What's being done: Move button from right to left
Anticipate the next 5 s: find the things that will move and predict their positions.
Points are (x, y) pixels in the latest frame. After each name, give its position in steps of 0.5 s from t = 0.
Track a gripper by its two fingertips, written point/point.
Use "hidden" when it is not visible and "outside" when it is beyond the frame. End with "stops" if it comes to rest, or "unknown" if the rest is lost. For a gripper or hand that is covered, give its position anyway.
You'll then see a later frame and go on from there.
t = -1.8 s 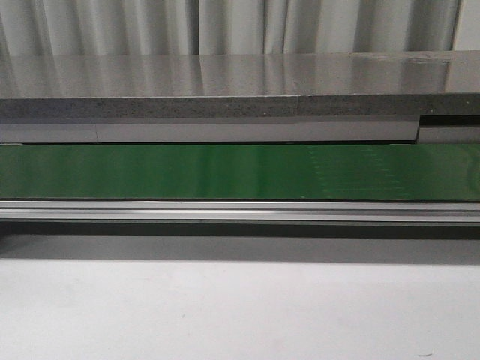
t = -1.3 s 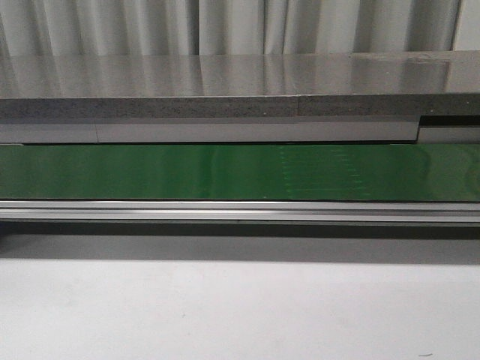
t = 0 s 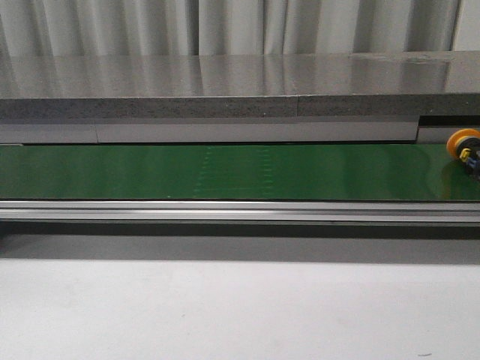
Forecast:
black push button with orange cap: (477, 157) (448, 158) (413, 158) (378, 158) (343, 158) (308, 158) (274, 158) (239, 158) (205, 158) (172, 158) (140, 158)
black robot gripper: outside outside outside outside outside outside outside outside outside (44, 101)/(115, 95) (63, 134)/(135, 128)

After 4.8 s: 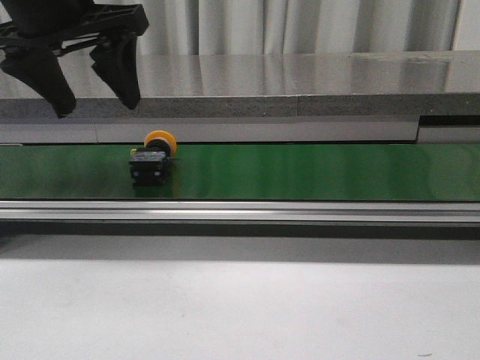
black push button with orange cap: (152, 158) (121, 158) (95, 157) (101, 142) (1, 79) hidden hidden hidden hidden hidden hidden
black robot gripper: (61, 117)/(133, 109) (65, 159)/(137, 156) (68, 182)/(131, 177) (73, 166)/(118, 162) outside outside outside outside outside outside outside

